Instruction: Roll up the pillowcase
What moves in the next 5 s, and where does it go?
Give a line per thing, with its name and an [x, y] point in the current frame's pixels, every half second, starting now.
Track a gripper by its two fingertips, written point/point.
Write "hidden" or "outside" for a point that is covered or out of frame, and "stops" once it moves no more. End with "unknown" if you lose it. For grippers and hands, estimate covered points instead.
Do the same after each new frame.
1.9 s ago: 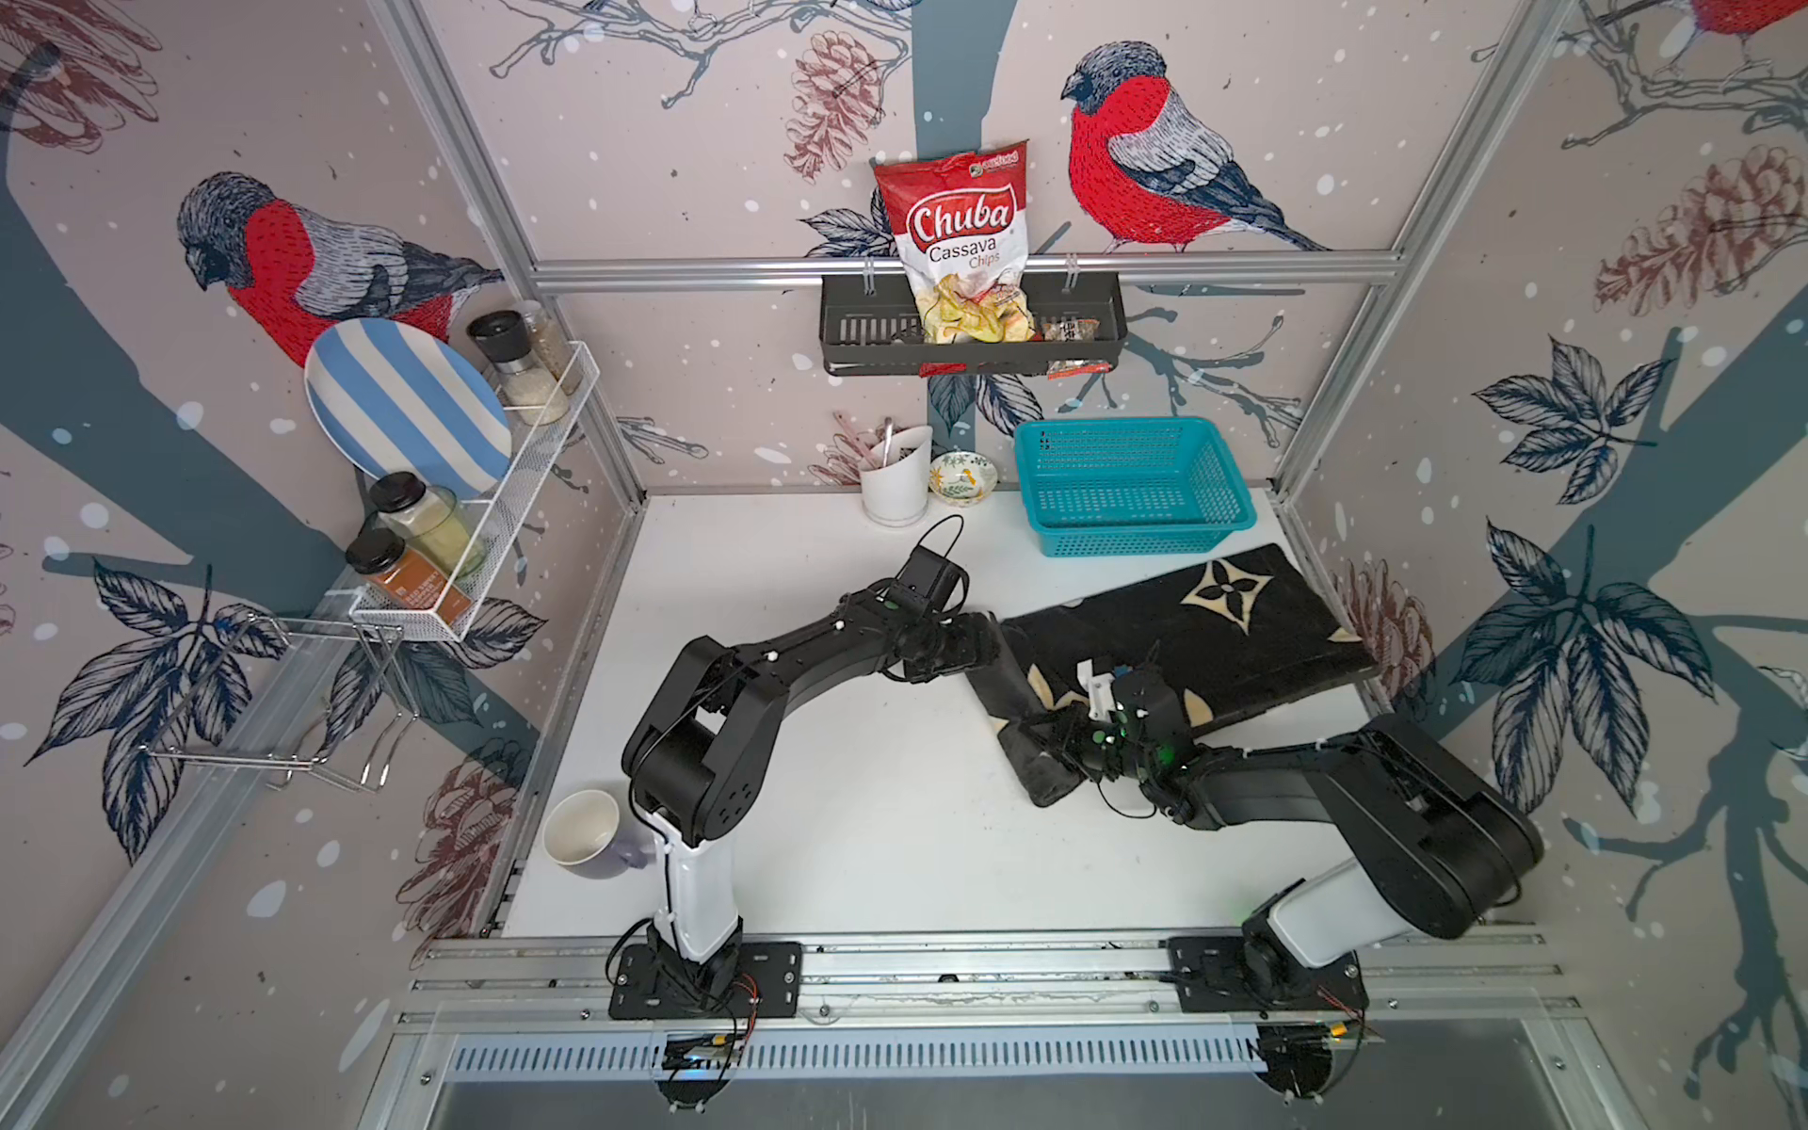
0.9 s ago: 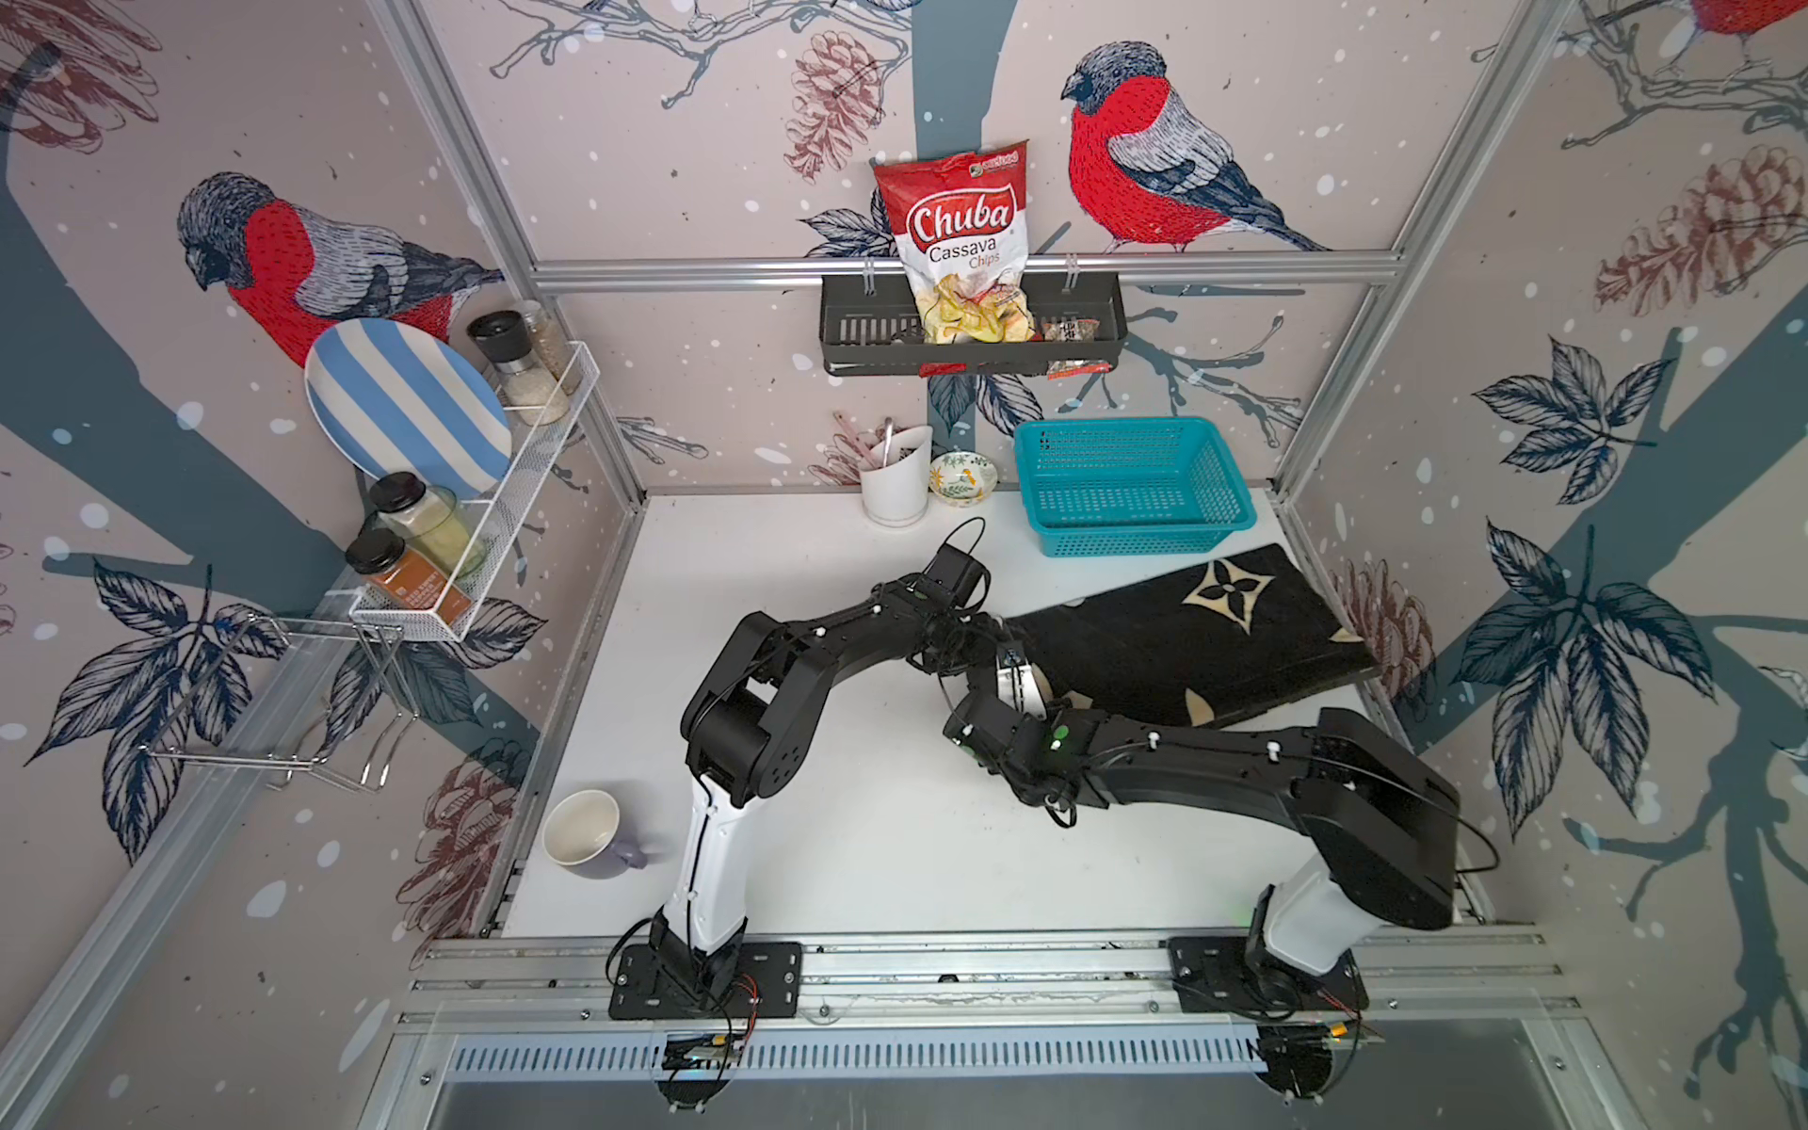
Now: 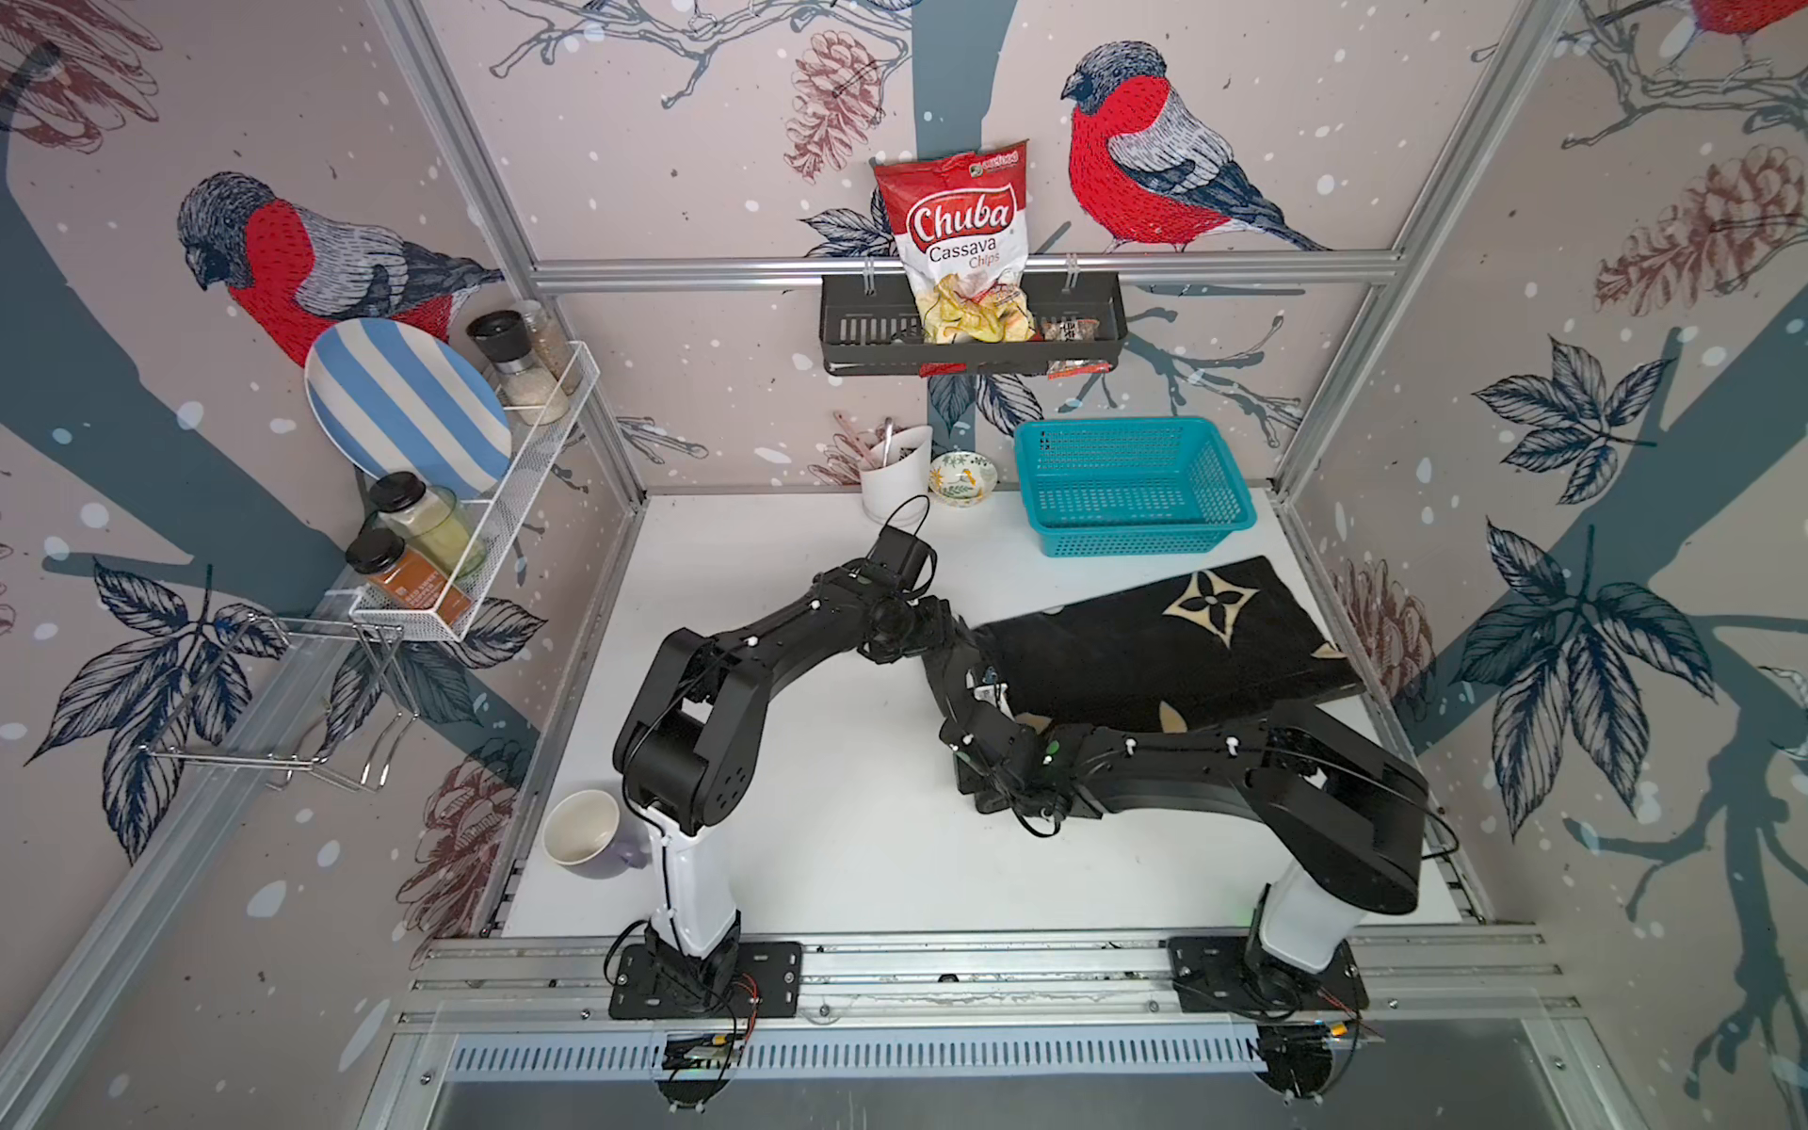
robot's left gripper: [911, 647]/[954, 637] [926, 657]/[968, 648] [964, 658]/[995, 651] [965, 659]/[995, 652] [964, 660]/[994, 652] [929, 635]/[974, 625] [967, 650]/[1009, 642] [974, 657]/[1009, 649] [974, 657]/[1008, 649] [941, 646]/[979, 636] [911, 652]/[953, 641]
robot's right gripper: [969, 746]/[976, 744] [1000, 738]/[1005, 741] [1008, 712]/[1033, 731] [981, 709]/[1050, 703] [1013, 730]/[1014, 730] [1009, 730]/[1016, 730] [1039, 721]/[1043, 724] [1029, 682]/[1089, 694] [1009, 733]/[1061, 715] [1002, 737]/[1009, 734] [984, 729]/[991, 729]

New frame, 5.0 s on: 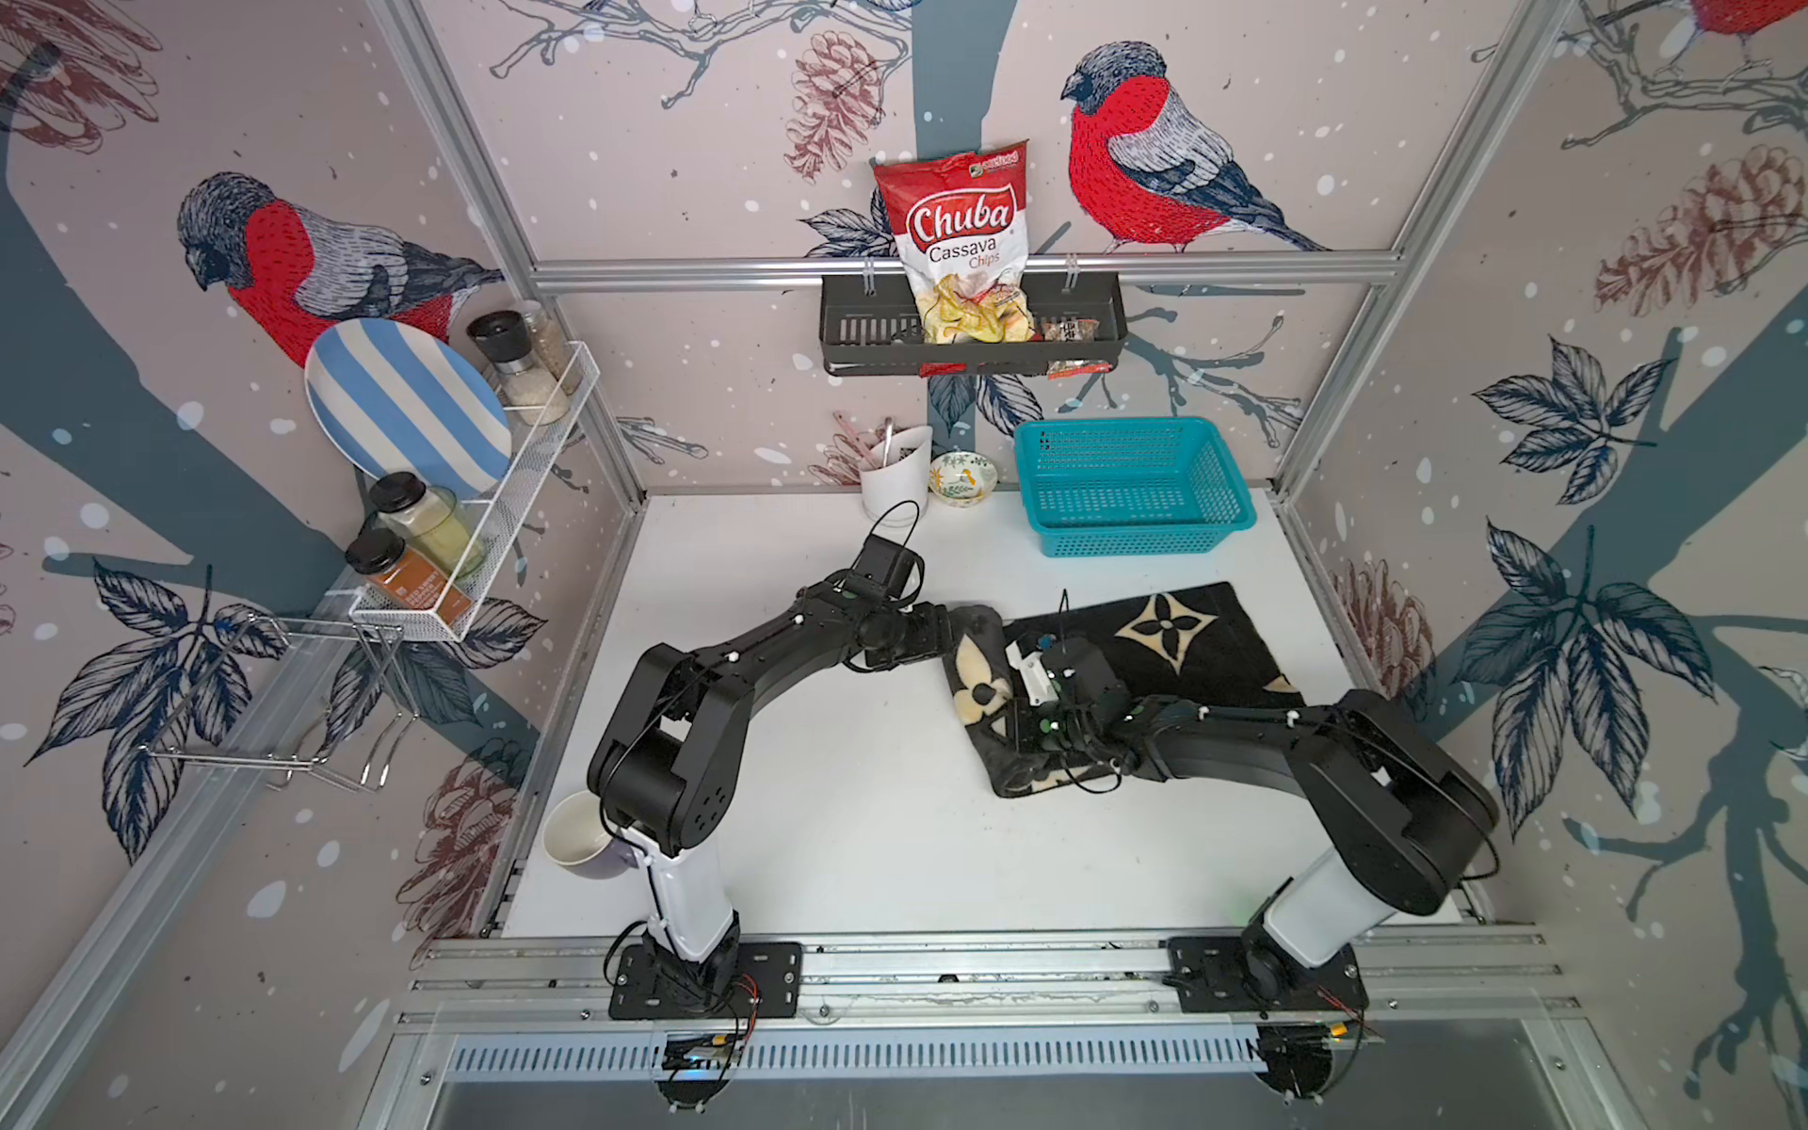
black patterned pillowcase: [1116, 681] [1124, 678] [1124, 678] [1123, 679] [1114, 683] [1109, 686] [1115, 686] [1116, 686] [1109, 691] [1082, 698] [1113, 695]
robot's left gripper: [914, 653]/[956, 642] [959, 664]/[997, 655] [960, 664]/[998, 655] [958, 665]/[997, 656] [920, 635]/[966, 622] [952, 645]/[998, 636] [978, 658]/[1017, 651] [978, 658]/[1016, 651] [965, 659]/[1006, 651] [906, 637]/[953, 625] [973, 652]/[1015, 644]
robot's right gripper: [986, 727]/[992, 727] [991, 717]/[1014, 723] [980, 697]/[1045, 689] [978, 738]/[1008, 722] [979, 736]/[986, 733] [1006, 717]/[1011, 718] [1017, 688]/[1063, 704] [981, 719]/[1047, 702] [996, 736]/[998, 735] [979, 735]/[986, 734] [1047, 727]/[1051, 730]

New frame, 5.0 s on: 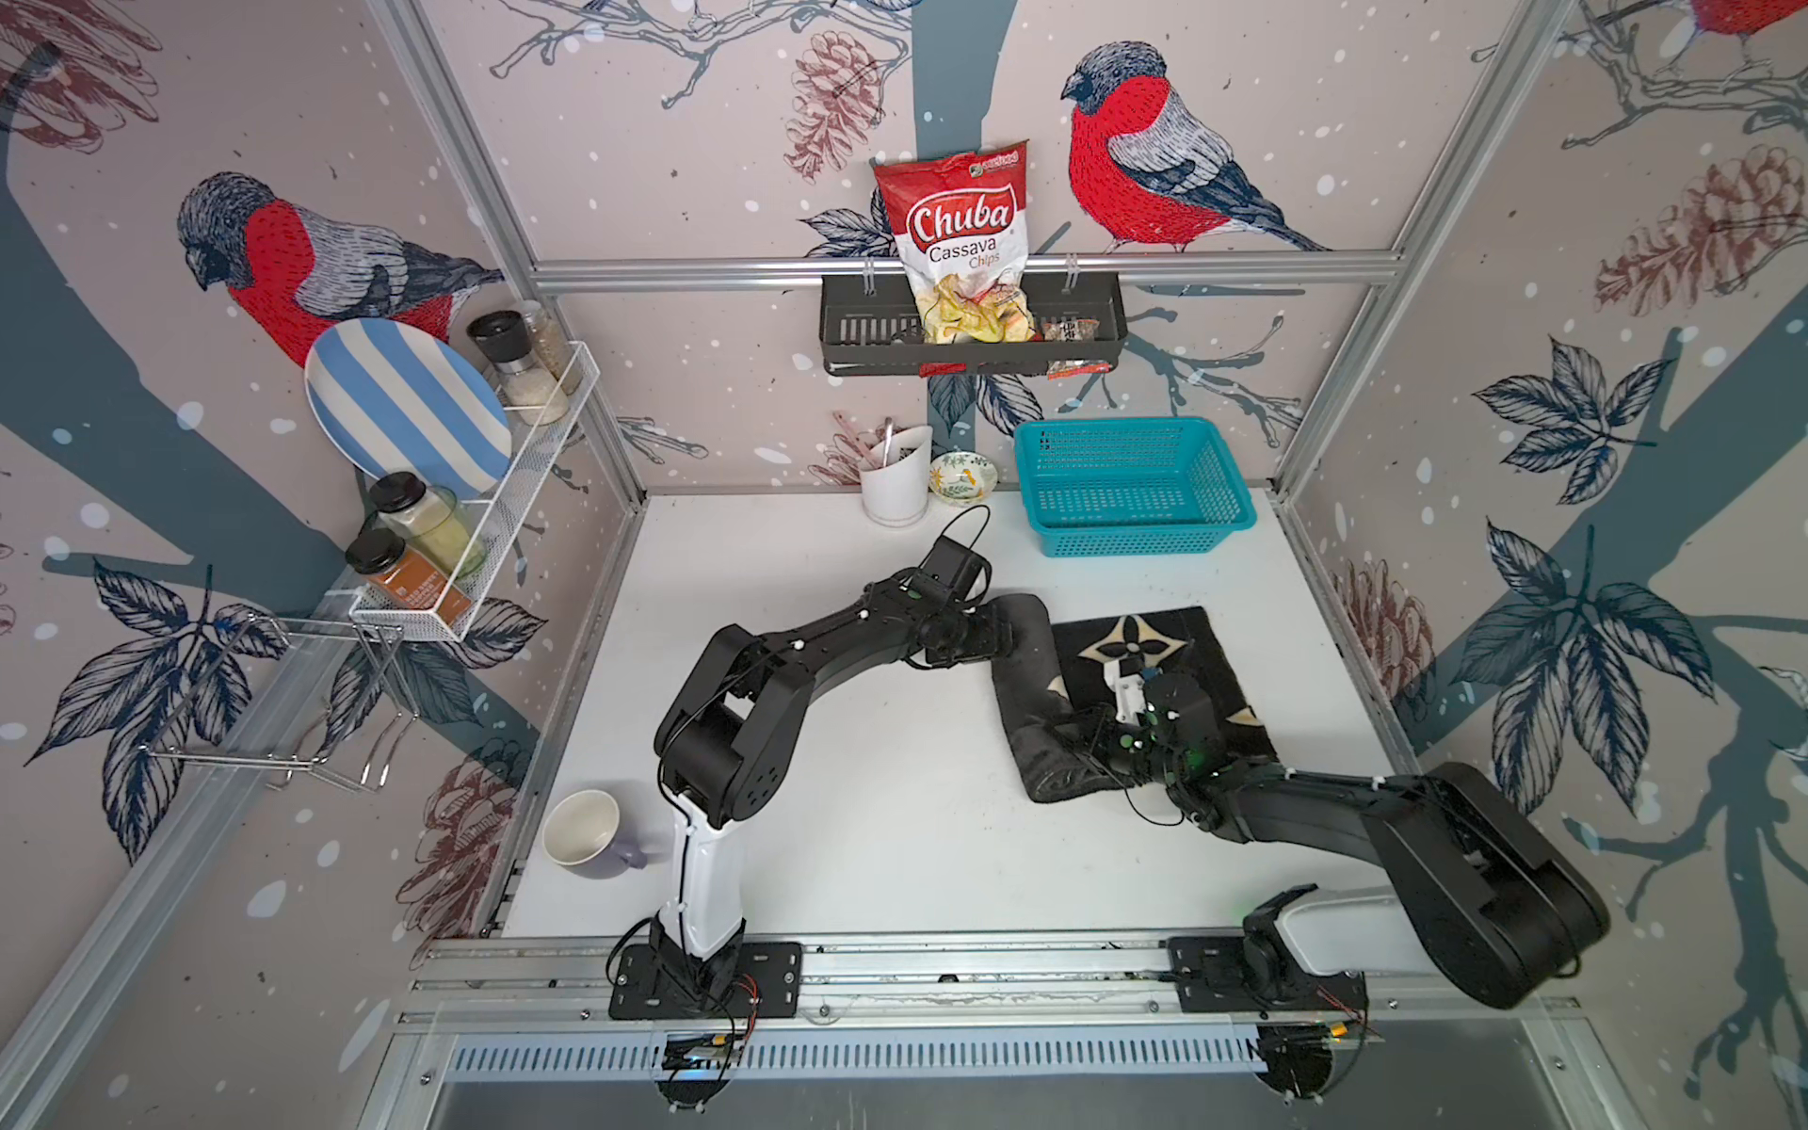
black patterned pillowcase: [1113, 695] [1113, 695] [1113, 695] [1051, 693] [1036, 680] [1056, 675] [1059, 675] [1038, 683] [1038, 686] [1062, 689] [1065, 689]
robot's left gripper: [973, 652]/[1015, 644] [999, 658]/[1036, 653] [997, 658]/[1036, 653] [891, 637]/[935, 624] [889, 637]/[933, 624] [955, 651]/[996, 642] [957, 650]/[998, 641] [937, 644]/[981, 634] [916, 631]/[962, 621] [988, 650]/[1032, 643] [991, 650]/[1034, 642]
robot's right gripper: [1047, 727]/[1051, 730] [1040, 692]/[1096, 707] [1038, 739]/[1058, 734] [953, 740]/[962, 737] [997, 718]/[1004, 721] [1021, 694]/[1055, 711] [978, 720]/[1046, 701] [991, 734]/[996, 731] [1014, 722]/[1021, 723] [1050, 706]/[1078, 726] [1024, 716]/[1097, 711]

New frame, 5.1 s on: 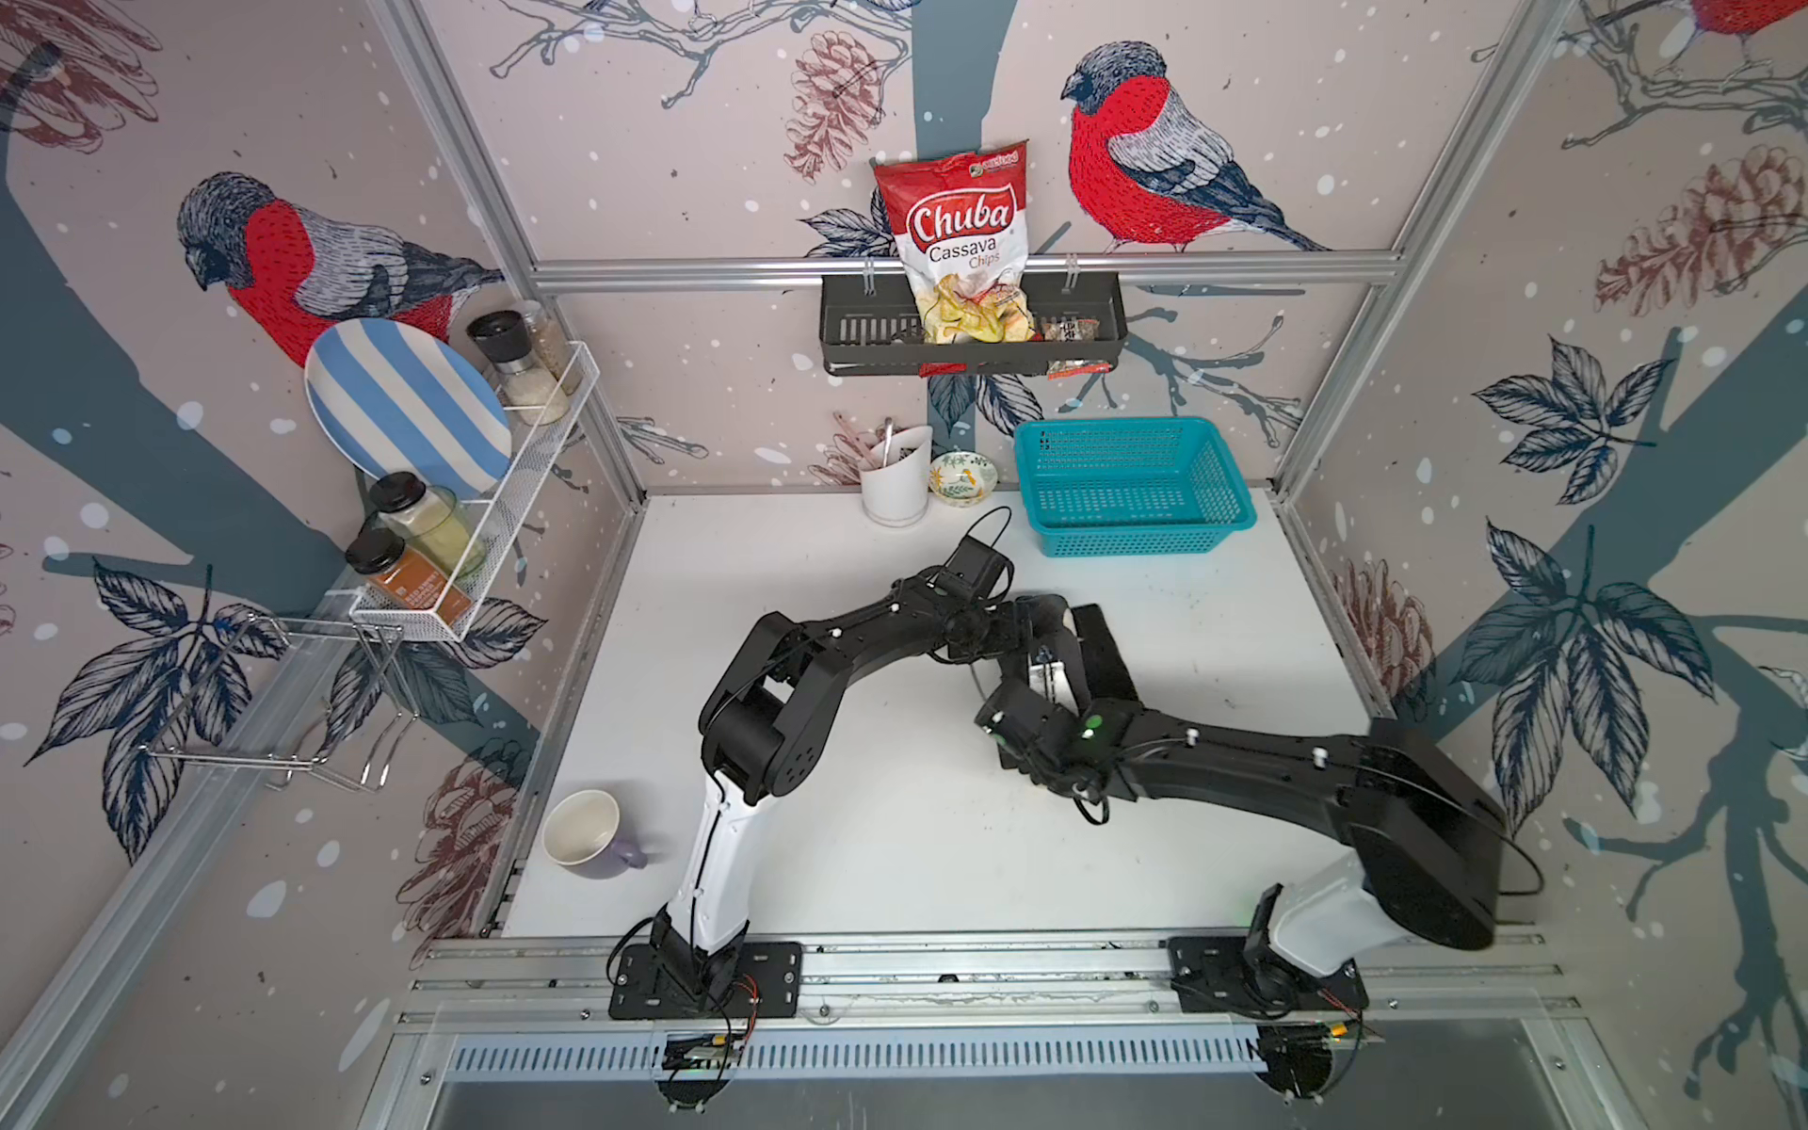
black patterned pillowcase: [1065, 689] [1046, 689] [1042, 682] [1042, 672] [1051, 672] [1054, 672] [1028, 675] [1052, 671] [1064, 670] stops
robot's left gripper: [992, 650]/[1035, 642] [968, 646]/[1014, 637] [902, 614]/[952, 604] [966, 651]/[1010, 641] [977, 656]/[1019, 646] [968, 656]/[1013, 646] [904, 632]/[950, 613] [982, 671]/[1025, 646] [1039, 678]/[1075, 658] [1056, 680]/[1085, 664] [1075, 676]/[1085, 670]
robot's right gripper: [1015, 724]/[1087, 714] [1025, 734]/[1034, 731] [990, 727]/[1000, 726] [1045, 710]/[1056, 716] [1032, 690]/[1102, 691] [1028, 727]/[1049, 719] [1005, 722]/[1016, 721] [1068, 708]/[1075, 712] [1068, 710]/[1075, 714] [1066, 709]/[1073, 714] [1066, 699]/[1090, 714]

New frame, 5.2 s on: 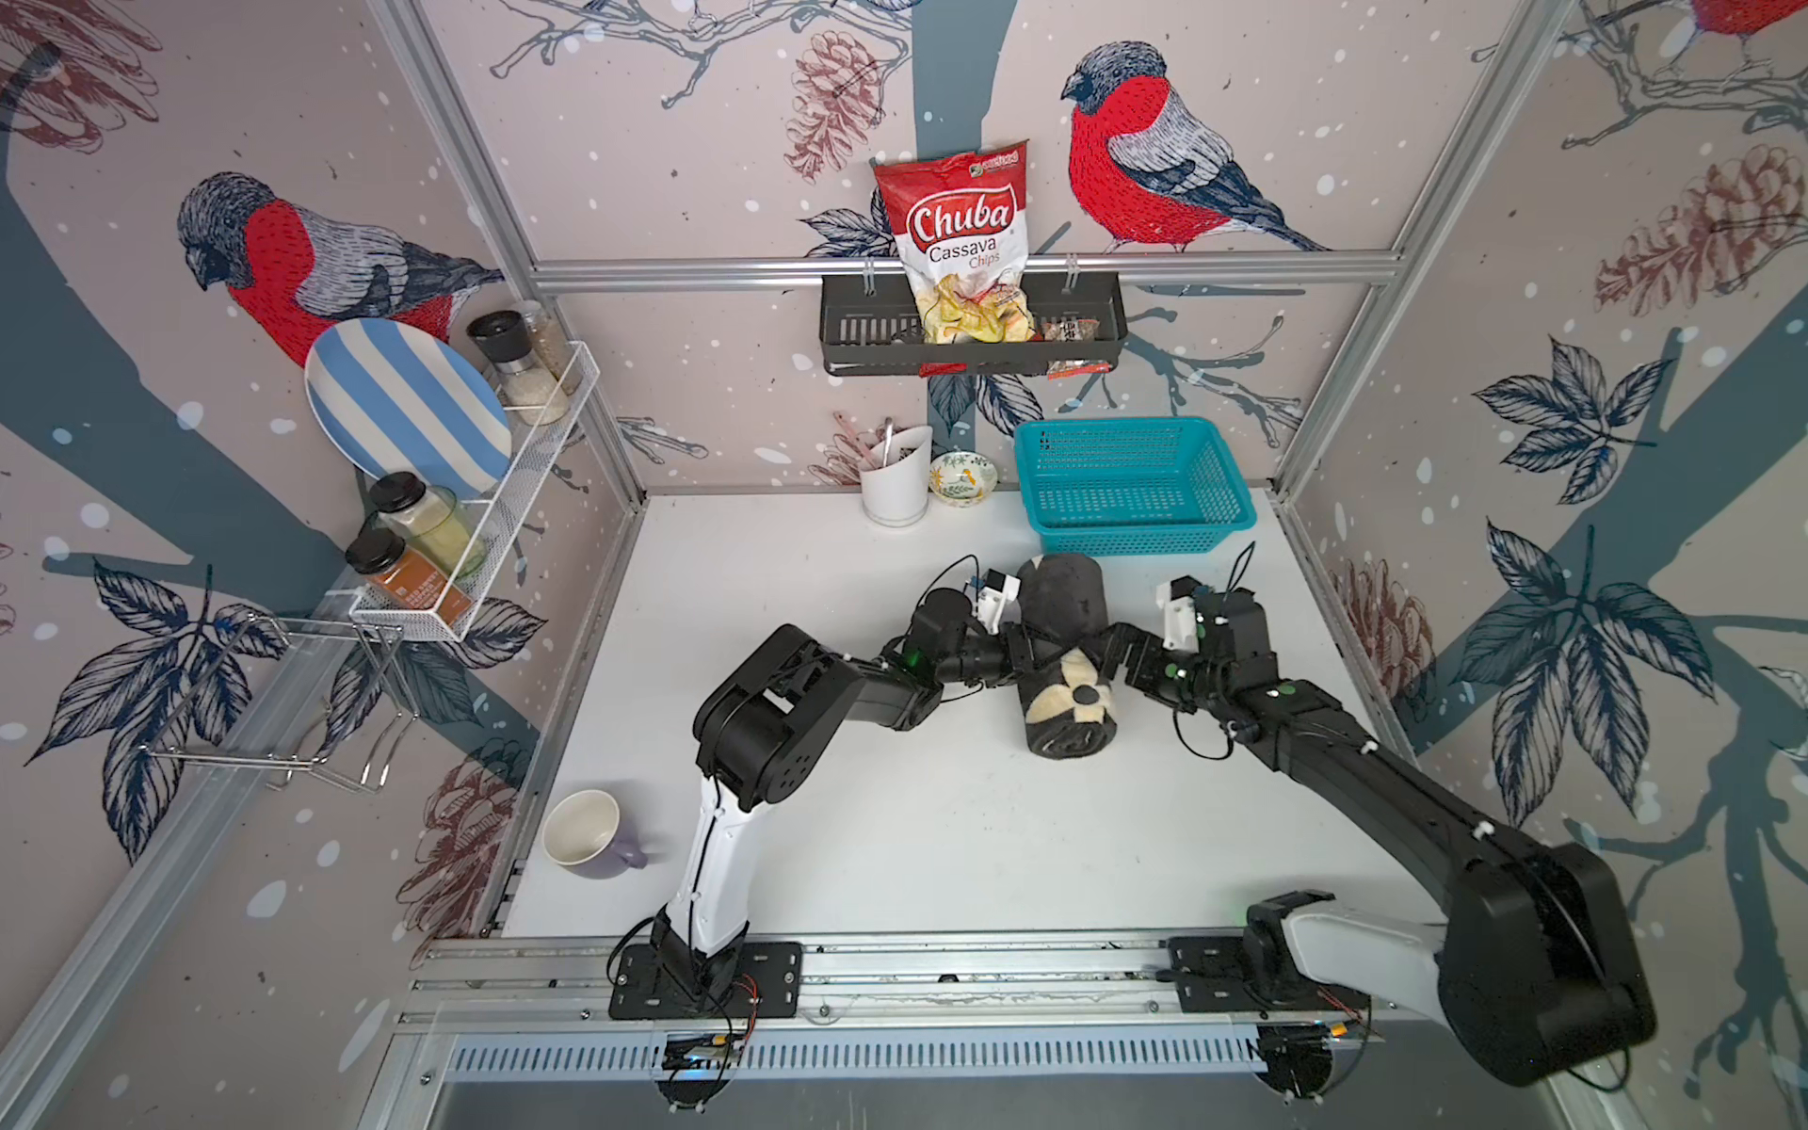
black patterned pillowcase: [1065, 655] [1020, 604] [1000, 585] [988, 577] [1004, 569] [1057, 564] [1107, 569] [1148, 577] stops
teal plastic basket: [1133, 486] [1133, 486] [1133, 487] [1134, 517] [1137, 573] [1138, 593] stops
robot's left gripper: [1061, 654]/[1070, 648] [1013, 599]/[1021, 593] [996, 587]/[1005, 581] [982, 581]/[991, 574] [981, 570]/[989, 564] [1076, 554]/[1085, 547] [1144, 546]/[1153, 537] [1126, 578]/[1159, 551] [1111, 571]/[1151, 536] [1058, 549]/[1114, 519] [787, 603]/[854, 581]
robot's right gripper: [1083, 644]/[1130, 667] [1180, 522]/[1236, 557] [1191, 487]/[1210, 496] [1145, 530]/[1164, 537] [1074, 581]/[1096, 591] [1176, 545]/[1232, 583] [1229, 532]/[1288, 574] [1237, 541]/[1295, 585] [1243, 540]/[1302, 585] [1214, 544]/[1277, 580] [1166, 625]/[1237, 639]

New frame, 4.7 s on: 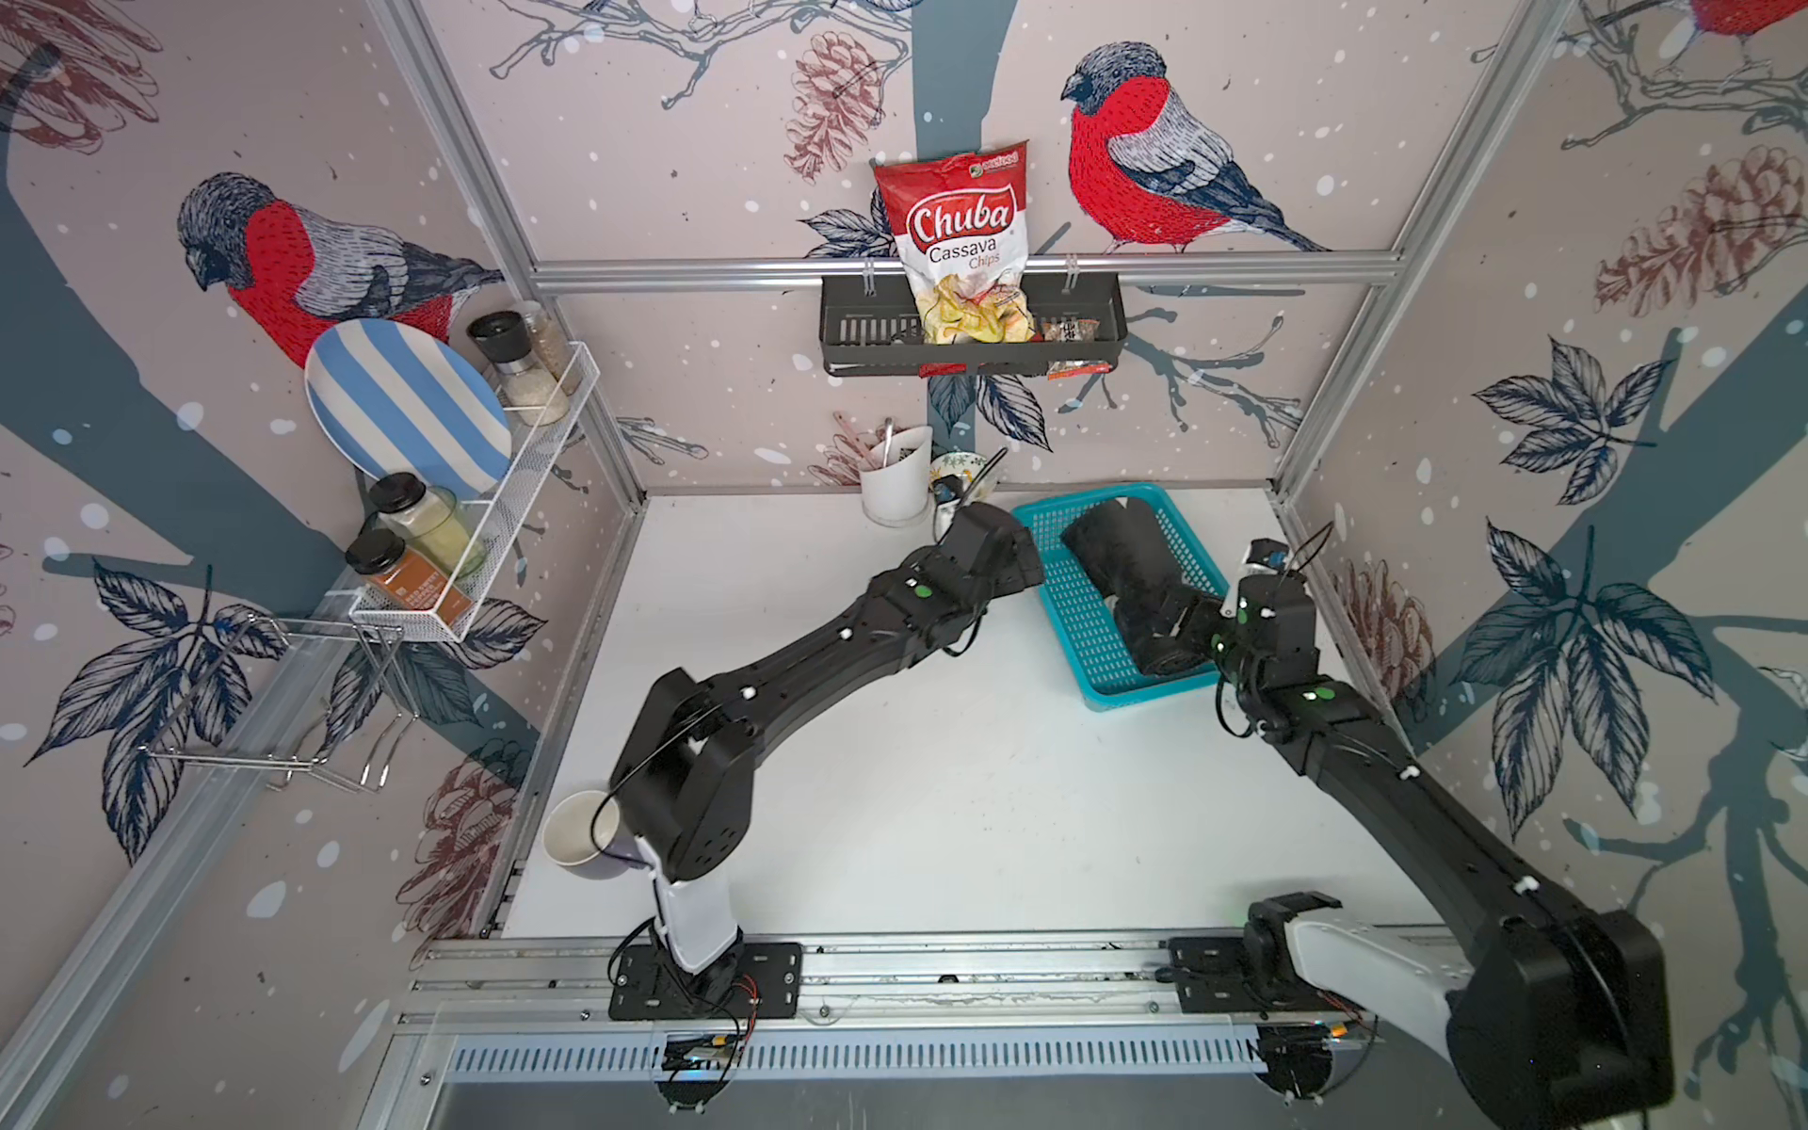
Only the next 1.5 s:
robot's left gripper: [959, 560]/[1024, 542] [670, 656]/[737, 624] [666, 663]/[732, 640] [690, 643]/[758, 632]
robot's right gripper: [1164, 588]/[1232, 609] [1187, 615]/[1259, 630] [1200, 621]/[1272, 634] [1204, 617]/[1274, 631]

